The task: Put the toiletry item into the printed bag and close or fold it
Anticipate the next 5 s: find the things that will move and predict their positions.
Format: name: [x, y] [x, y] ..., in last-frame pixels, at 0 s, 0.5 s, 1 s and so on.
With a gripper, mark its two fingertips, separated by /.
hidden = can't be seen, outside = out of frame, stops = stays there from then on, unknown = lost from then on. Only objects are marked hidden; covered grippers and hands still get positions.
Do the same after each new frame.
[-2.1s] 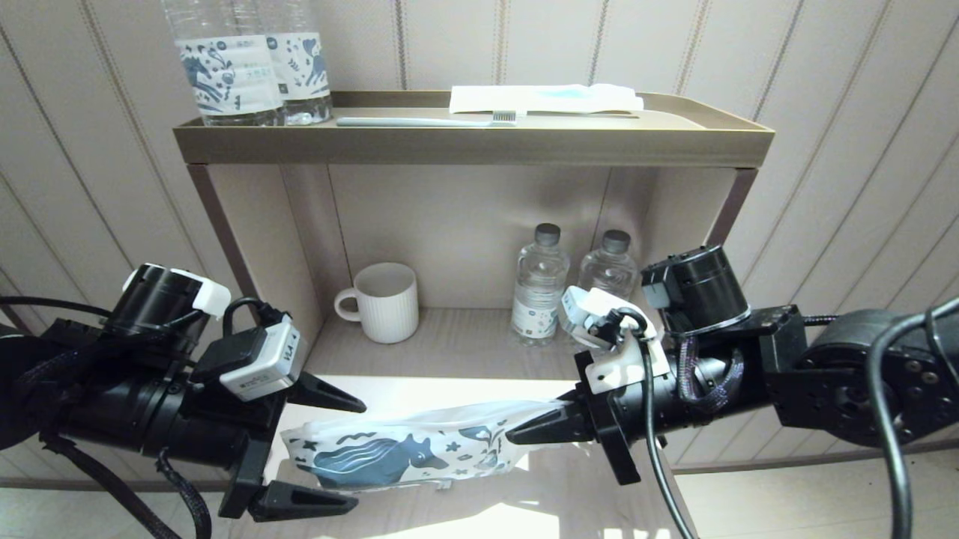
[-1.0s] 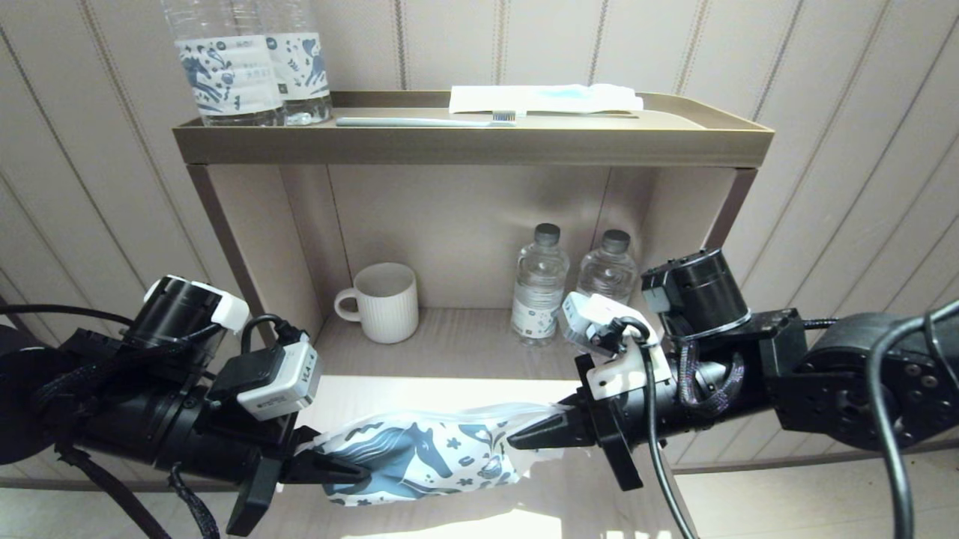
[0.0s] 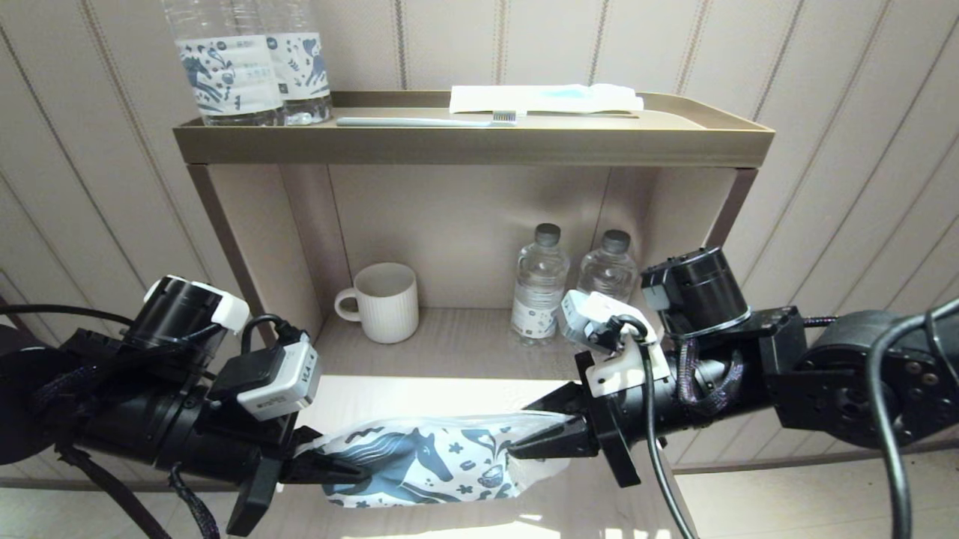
white bag with blue horse print: [436, 458] [441, 444] [445, 430] [385, 405] [331, 384] [295, 374] [281, 373] [279, 377] [280, 381] [282, 384] [286, 388]
robot's left gripper: [374, 478]/[373, 480] [381, 485]/[381, 487] [384, 452]/[384, 455] [339, 425]/[339, 427] [285, 421]/[285, 423] [252, 420]/[253, 421] [242, 417]/[243, 418] [241, 422]/[242, 424] [243, 425]/[244, 426] stops
robot's right gripper: [510, 450]/[511, 424] [514, 453]/[518, 388] [503, 416]/[522, 355] [493, 379]/[541, 339] [512, 395]/[554, 372] [552, 404]/[554, 403] [473, 422]/[509, 405] [438, 466]/[504, 433] [432, 474]/[507, 436] [436, 477]/[514, 433] [425, 480]/[502, 435]

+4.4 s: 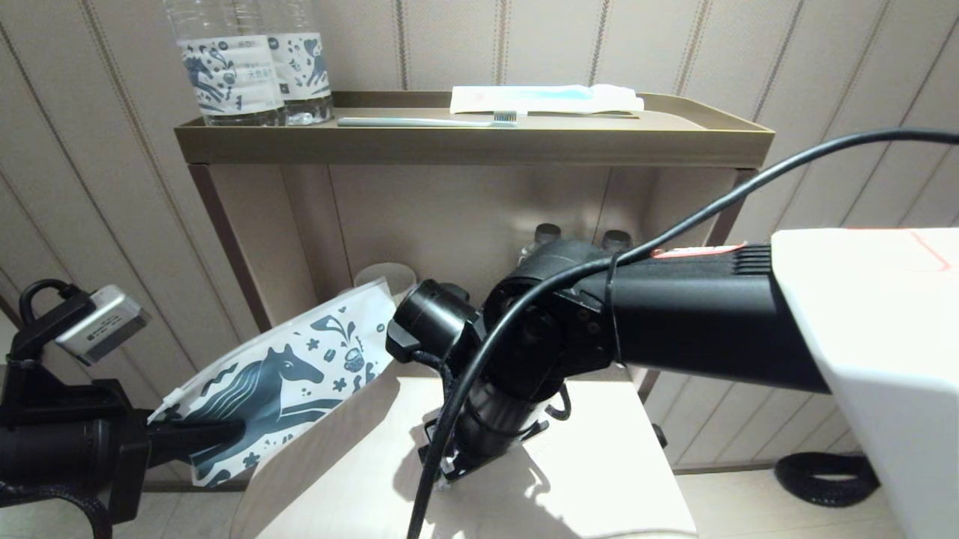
white bag with blue horse print: [282, 383] [285, 387] [288, 391] [292, 396] [295, 400] [294, 400] [294, 400] [294, 400] [305, 405] [353, 439] [421, 451]
small white toiletry tube: [445, 457] [445, 457] [445, 457] [448, 457] [456, 457] [456, 457] [472, 454] [488, 440] [518, 410] [546, 379] [563, 376]
robot's left gripper: [244, 428]/[245, 429] [245, 429]/[246, 430] [249, 436]/[250, 437] [252, 441]/[253, 442] [256, 445]/[257, 446] [254, 445]/[256, 446] [254, 445]/[255, 446] [254, 445]/[255, 447] [260, 453]/[261, 455] [298, 479]/[298, 481] [365, 468]/[365, 471]
robot's right gripper: [433, 478]/[511, 436] [428, 482]/[505, 437] [427, 466]/[502, 424] [445, 453]/[520, 414] [448, 457]/[526, 418] [445, 460]/[521, 420] [476, 449]/[491, 441] [484, 439]/[488, 437] [522, 401]/[526, 399] [542, 370]/[547, 368] [562, 357]/[566, 356]

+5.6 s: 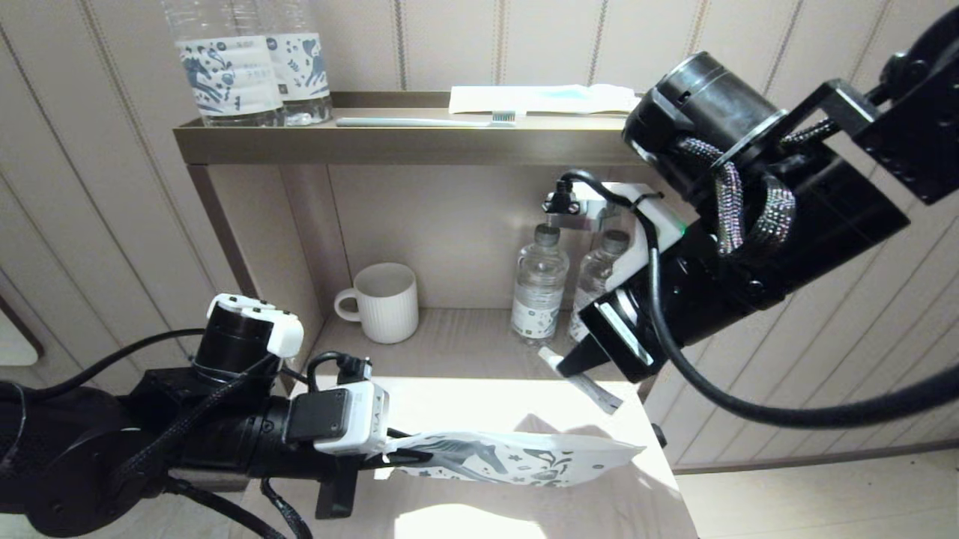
white bag with blue horse print: [506, 458] [506, 461] [505, 466] [504, 473] [509, 476] [503, 470] [500, 464] [502, 427] [504, 407] stops
small white toiletry tube: [580, 380] [610, 423] [625, 457] [588, 466] [572, 471] [563, 471] [556, 463] [555, 447] [567, 427] [592, 428] [603, 442]
robot's left gripper: [437, 459]/[437, 462] [440, 460]/[439, 463] [439, 464]/[439, 467] [439, 471]/[438, 474] [439, 469]/[439, 471] [435, 465]/[435, 467] [435, 461]/[435, 464] [448, 422]/[448, 425] [442, 403]/[442, 405] stops
robot's right gripper: [563, 376]/[566, 373] [604, 426]/[606, 421] [608, 458]/[608, 453] [567, 467]/[568, 462] [552, 472]/[553, 467] [555, 474]/[556, 469] [531, 464]/[532, 459] [532, 453]/[533, 448] [541, 423]/[543, 419] [584, 427]/[587, 425] [582, 438]/[584, 436]

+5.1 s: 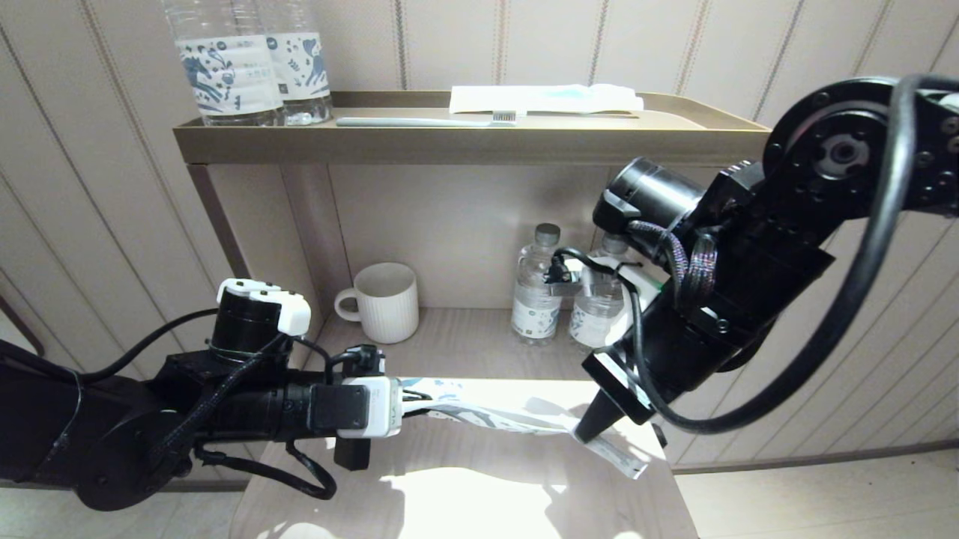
white bag with blue horse print: [506, 409] [506, 409] [506, 409] [506, 411] [507, 414] [509, 417] [510, 413] [514, 412] [518, 427] [514, 430] [543, 443]
small white toiletry tube: [604, 445] [602, 457] [593, 450] [574, 441] [549, 434] [523, 430] [502, 431] [494, 418] [497, 422] [496, 428] hidden
robot's left gripper: [437, 407]/[437, 409] [437, 407]/[437, 410] [437, 407]/[437, 409] [437, 407]/[437, 409] [440, 410]/[440, 412] [445, 416]/[445, 418] [444, 418]/[444, 420] [443, 423]/[443, 425] [444, 434]/[444, 437] [440, 445]/[441, 447] [473, 456]/[473, 458]
robot's right gripper: [583, 442]/[586, 441] [582, 455]/[584, 453] [574, 450]/[577, 448] [561, 444]/[564, 442] [526, 434]/[529, 432] [499, 428]/[502, 426] [482, 436]/[518, 412] [479, 417]/[530, 379] [493, 416]/[548, 365] [481, 430]/[516, 353] [447, 465]/[466, 371]

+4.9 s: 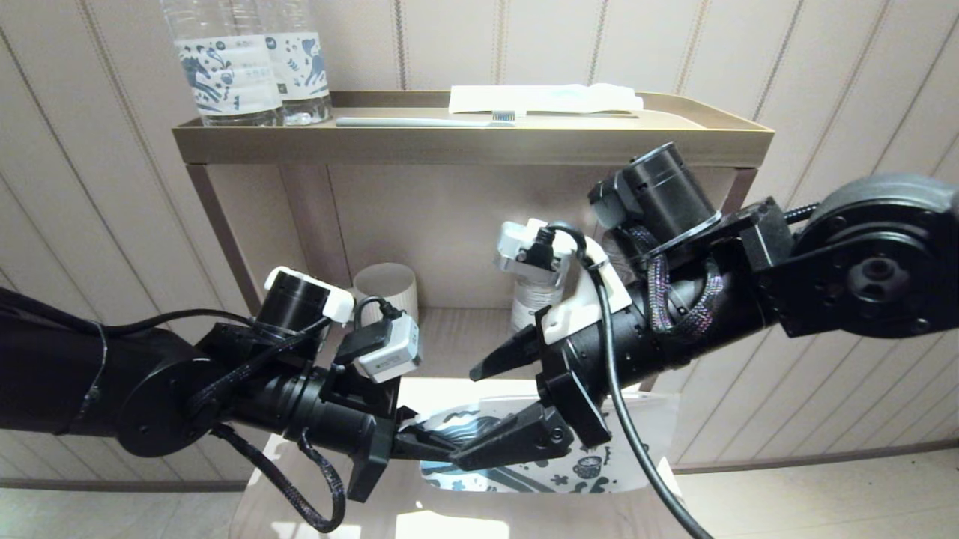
white bag with blue horse print: [542, 443] [546, 445] [549, 447] [551, 447] [550, 445] [546, 440] [543, 442] [545, 453] [565, 463] [588, 475] [604, 484]
robot's left gripper: [469, 456]/[470, 458] [477, 462]/[477, 464] [477, 465]/[478, 467] [476, 468]/[476, 471] [474, 468]/[474, 470] [470, 462]/[470, 464] [467, 453]/[467, 455] [457, 470]/[457, 473] [489, 461]/[489, 464] [523, 475]/[523, 477] [532, 484]/[532, 486]
robot's right gripper: [452, 469]/[473, 376] [456, 453]/[468, 364] [458, 464]/[466, 370] [496, 411]/[503, 342] [536, 366]/[537, 363] [637, 333]/[637, 332] [679, 366]/[684, 337] [672, 388]/[676, 334] [586, 431]/[586, 341] [544, 432]/[556, 339] [513, 405]/[531, 330]

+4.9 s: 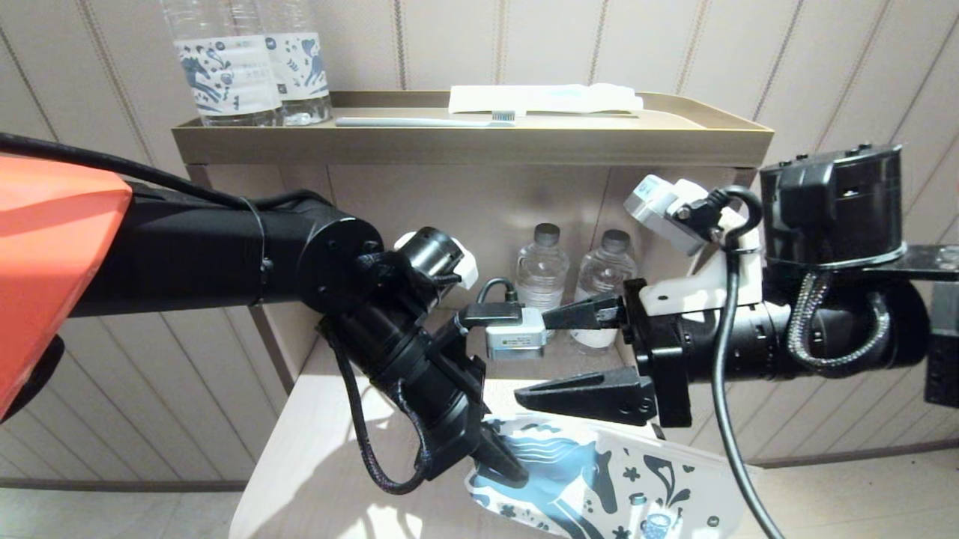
white bag with blue horse print: [605, 485] [601, 481] [596, 474] [592, 467] [587, 445] [585, 438] [578, 431] [570, 428] [569, 430] stops
robot's left gripper: [532, 483]/[532, 485] [529, 487]/[529, 489] [524, 467]/[524, 469] [522, 465]/[522, 467] [521, 450]/[522, 452] [527, 442]/[527, 443] [525, 445]/[526, 447] [524, 444]/[524, 446] [524, 444]/[524, 446] [523, 444]/[523, 446] [515, 450]/[516, 452]
robot's right gripper: [516, 400]/[534, 323] [534, 441]/[529, 357] [561, 462]/[540, 375] [542, 446]/[530, 373] [526, 432]/[522, 372] [495, 397]/[509, 353] [501, 425]/[509, 363] [503, 415]/[508, 369] [506, 391]/[506, 389] [515, 376]/[516, 374] [536, 348]/[536, 346]

